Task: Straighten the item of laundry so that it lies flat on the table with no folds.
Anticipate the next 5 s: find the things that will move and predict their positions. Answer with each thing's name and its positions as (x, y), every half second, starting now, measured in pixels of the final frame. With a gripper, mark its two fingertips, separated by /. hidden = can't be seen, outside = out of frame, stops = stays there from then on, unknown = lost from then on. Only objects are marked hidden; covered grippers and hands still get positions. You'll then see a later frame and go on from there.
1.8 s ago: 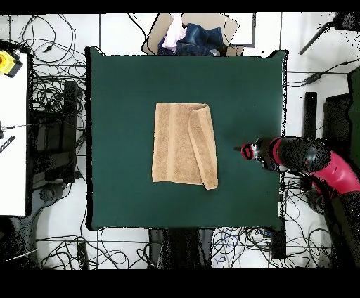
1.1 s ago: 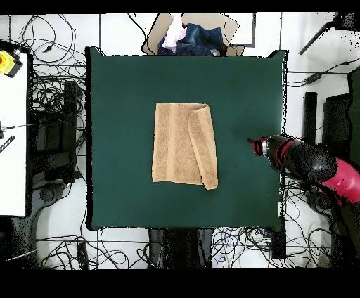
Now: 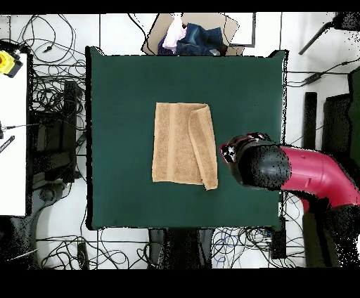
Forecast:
gripper: (232, 144)/(244, 138) (223, 148)/(234, 143) (223, 147)/(234, 144) (225, 150)/(234, 147) (233, 158)/(243, 156) (245, 167)/(257, 166) (236, 165)/(249, 165) (207, 162)/(219, 160) (197, 156)/(208, 155) (191, 158)/(201, 156) (189, 159)/(199, 157)

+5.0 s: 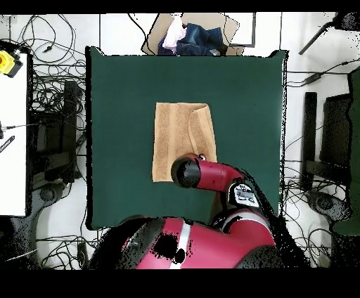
tan hand towel: (184, 145) (184, 145) (184, 145) (184, 145) (184, 145) (184, 145) (184, 145) (184, 145) (185, 144) (188, 143) (193, 142)
gripper: (189, 159)/(199, 157) (190, 159)/(199, 157) (190, 159)/(200, 157) (191, 157)/(200, 157) (191, 157)/(200, 157) (191, 157)/(200, 156) (191, 157)/(201, 156) (191, 157)/(200, 156) (191, 157)/(201, 156) (195, 156)/(205, 154) (201, 154)/(211, 152)

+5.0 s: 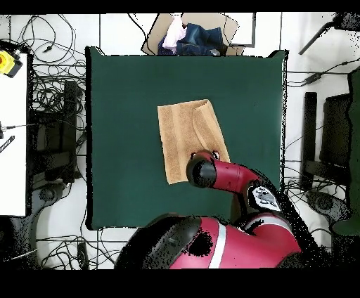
tan hand towel: (193, 142) (200, 141) (201, 140) (202, 140) (203, 140) (206, 142) stops
gripper: (202, 154)/(211, 152) (208, 152)/(218, 151) (211, 151)/(221, 150) (211, 150)/(221, 150) (212, 150)/(221, 150) (217, 152)/(227, 152) (217, 152)/(227, 152) (217, 152)/(227, 152) (221, 158)/(231, 159) (223, 161)/(233, 162) (216, 164)/(226, 164)

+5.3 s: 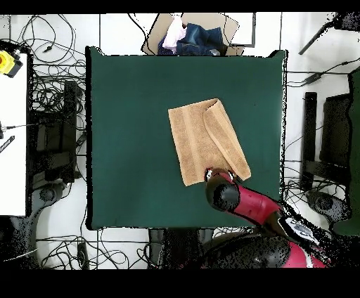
gripper: (212, 169)/(222, 170) (213, 187)/(223, 189) (211, 200)/(221, 202) (206, 199)/(217, 200) (212, 183)/(223, 184) (220, 147)/(231, 148) (207, 119)/(218, 119) (192, 104)/(202, 104) (198, 109)/(208, 109) (204, 109)/(214, 110) (205, 107)/(215, 108)

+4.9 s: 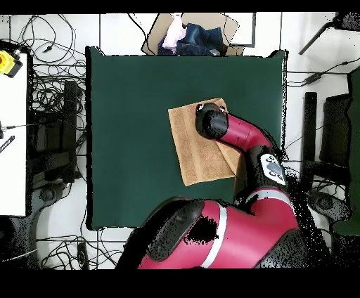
gripper: (205, 107)/(215, 108) (207, 106)/(216, 106) (207, 106)/(216, 106) (207, 106)/(216, 107) (207, 107)/(217, 108) (215, 111)/(218, 112) (219, 113)/(219, 113) (218, 113)/(218, 113) (215, 118)/(215, 118) (210, 120)/(210, 120) (202, 118)/(202, 118)

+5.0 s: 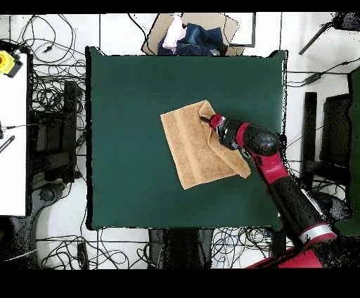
tan hand towel: (202, 145) (195, 148) (191, 150) stops
gripper: (202, 118)/(202, 118) (189, 122)/(189, 122) (180, 125)/(180, 125) (178, 126)/(180, 126) (173, 126)/(180, 126) (180, 120)/(189, 119) (177, 112)/(186, 109) (182, 112)/(191, 109) (201, 117)/(210, 115) (203, 114)/(212, 111) (204, 113)/(213, 111)

